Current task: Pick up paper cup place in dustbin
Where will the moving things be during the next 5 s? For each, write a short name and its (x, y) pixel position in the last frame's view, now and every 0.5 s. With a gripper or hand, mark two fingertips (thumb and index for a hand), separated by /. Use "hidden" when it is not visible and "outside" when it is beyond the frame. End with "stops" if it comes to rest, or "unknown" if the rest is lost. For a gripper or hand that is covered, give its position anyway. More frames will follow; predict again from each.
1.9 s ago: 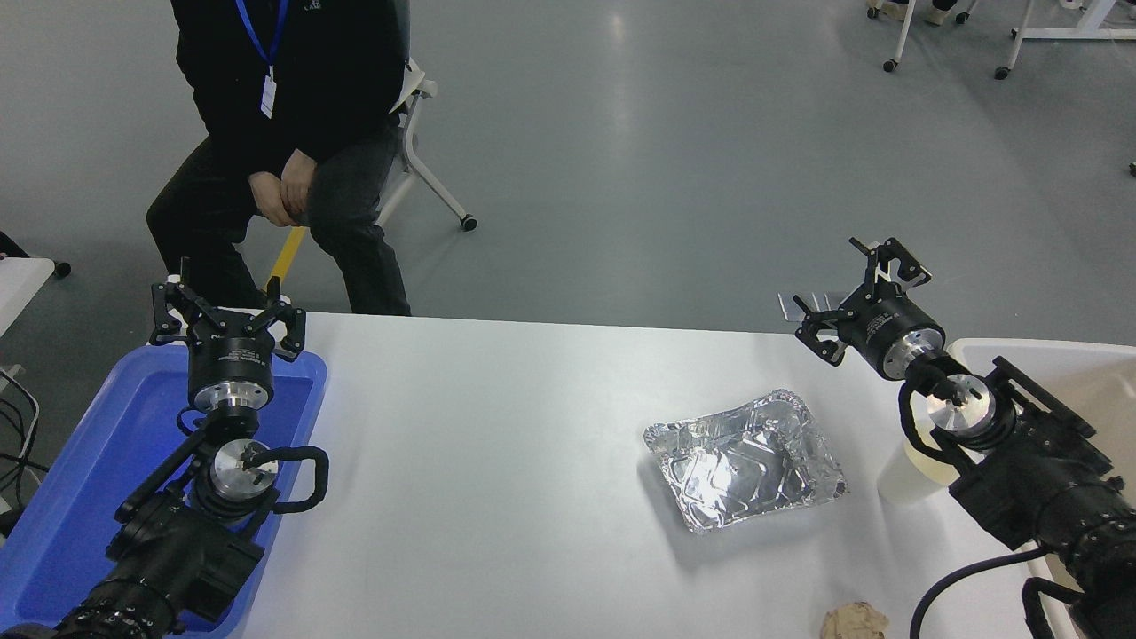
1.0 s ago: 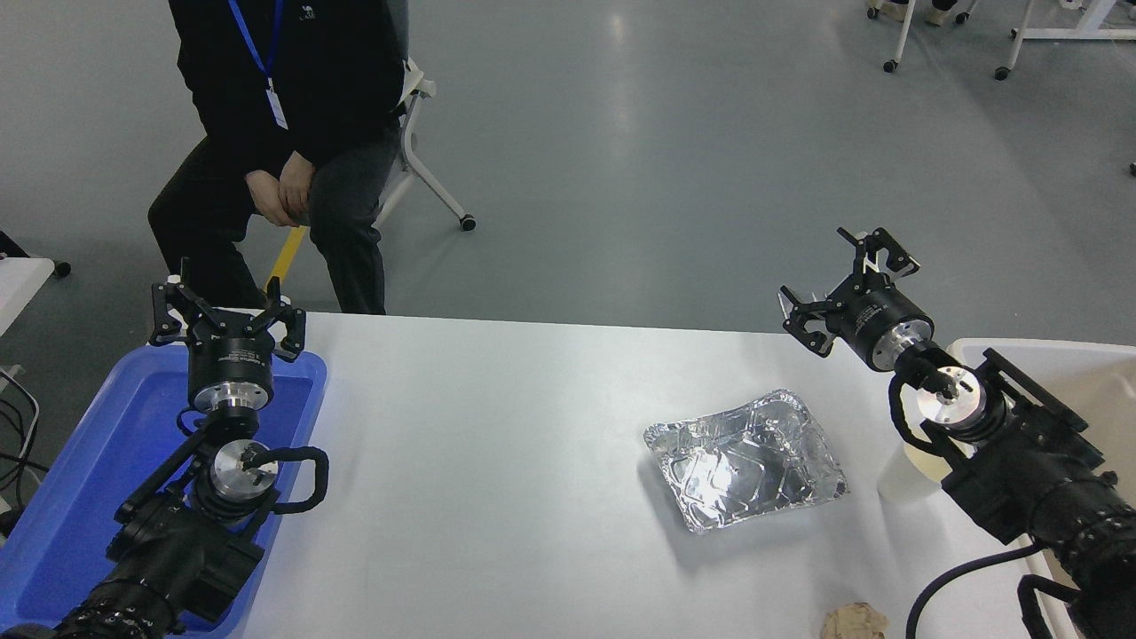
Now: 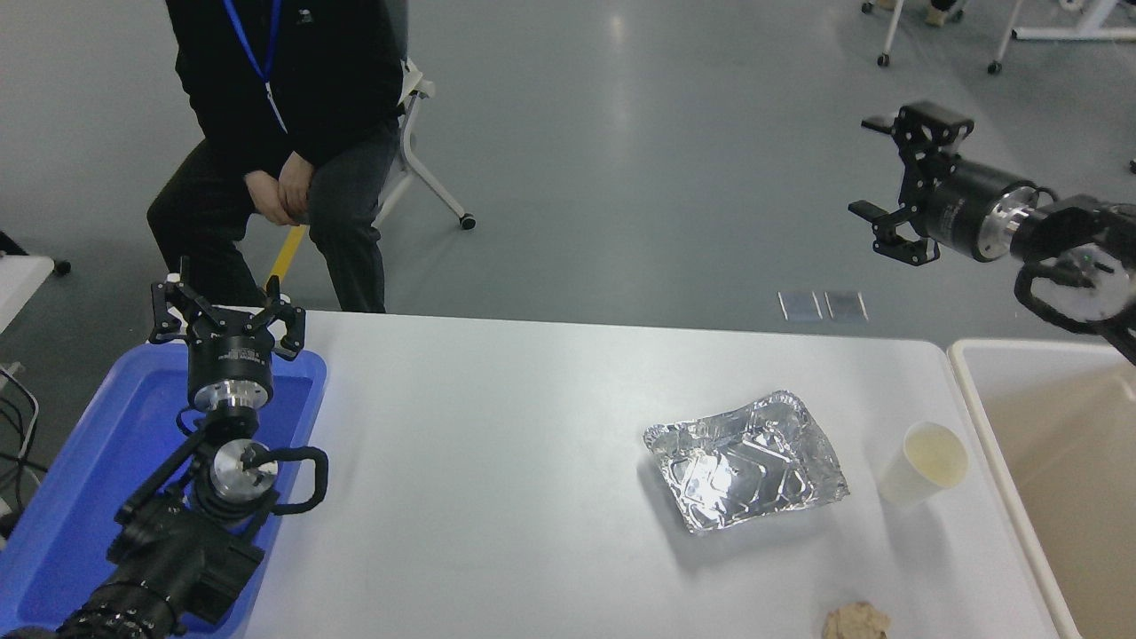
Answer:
right hand: (280, 193)/(293, 217) (280, 188)/(291, 211) (244, 119)/(234, 128) (245, 134)/(238, 142) (247, 142)/(241, 151) (246, 142)/(241, 151) (245, 140)/(241, 149) (245, 133)/(238, 144) stops
robot's right gripper: (870, 122)/(861, 201) (843, 207)/(897, 258) (832, 311)/(918, 326) (861, 366)/(960, 371) (911, 376)/(1019, 385) (927, 377)/(1036, 384) (969, 365)/(1069, 352) (965, 362)/(1053, 346) (939, 396)/(1019, 387) (941, 432)/(1018, 428) (941, 454)/(982, 452)

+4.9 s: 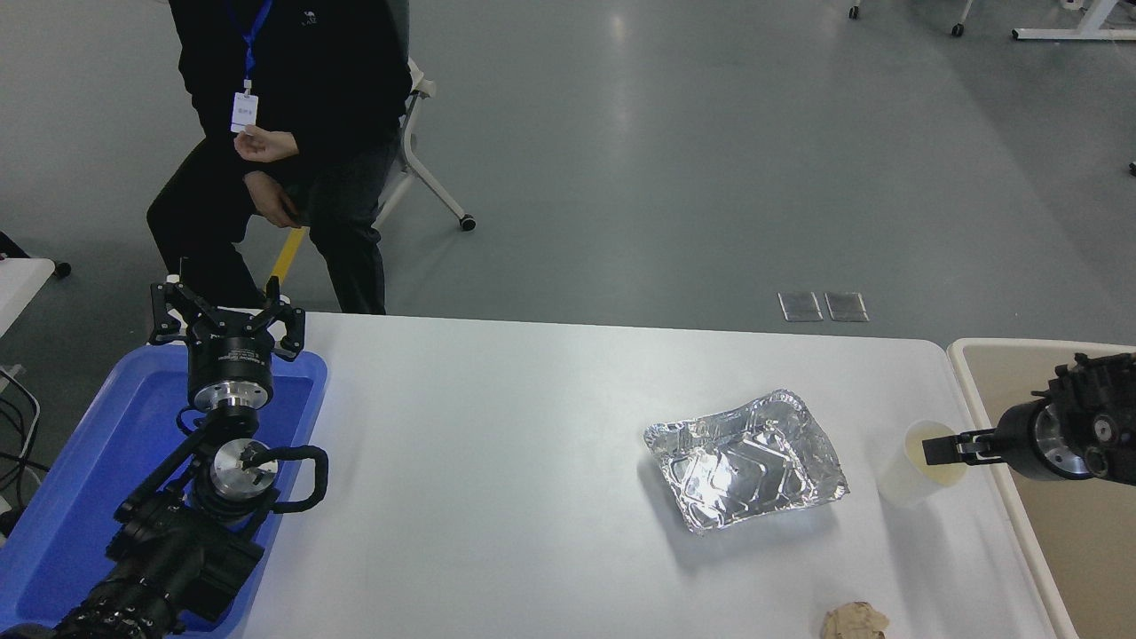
white paper cup: (923, 463) (925, 469) (935, 462) (945, 402) (961, 338) (1016, 253) (1111, 137) hidden hidden (1127, 499) hidden
robot's right gripper: (937, 453)/(995, 449) (960, 463)/(960, 463) (962, 453)/(962, 453) (953, 406)/(953, 406) (996, 329)/(996, 329) (1065, 235)/(1065, 235) outside outside outside outside outside

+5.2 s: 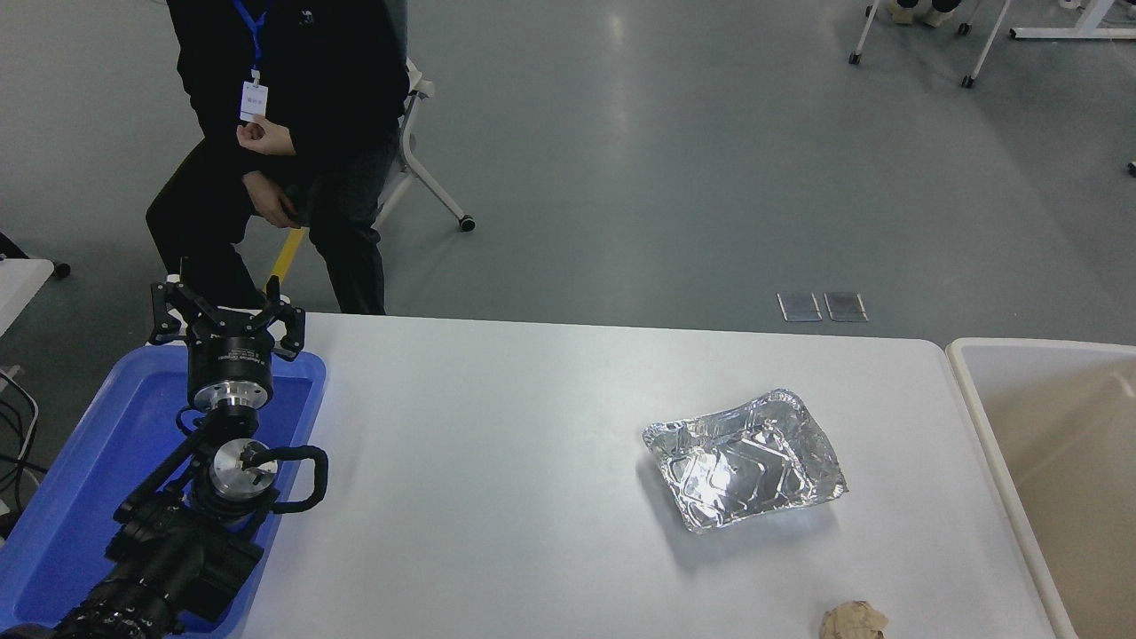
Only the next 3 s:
left hand: (288, 202)/(296, 225) (288, 202)/(296, 225) (286, 202)/(295, 226) (287, 206)/(295, 229) (286, 211)/(289, 234) (295, 196)/(292, 219) (310, 194)/(302, 218)
right hand: (254, 117)/(240, 128) (264, 119)/(248, 116) (255, 118)/(246, 125) (238, 79)/(229, 75) (277, 2)/(254, 0) outside outside
robot's right gripper: outside outside (1085, 234)/(1128, 294) (997, 183)/(1068, 219) (877, 237)/(960, 246) (840, 313)/(928, 311) (800, 363)/(894, 358)

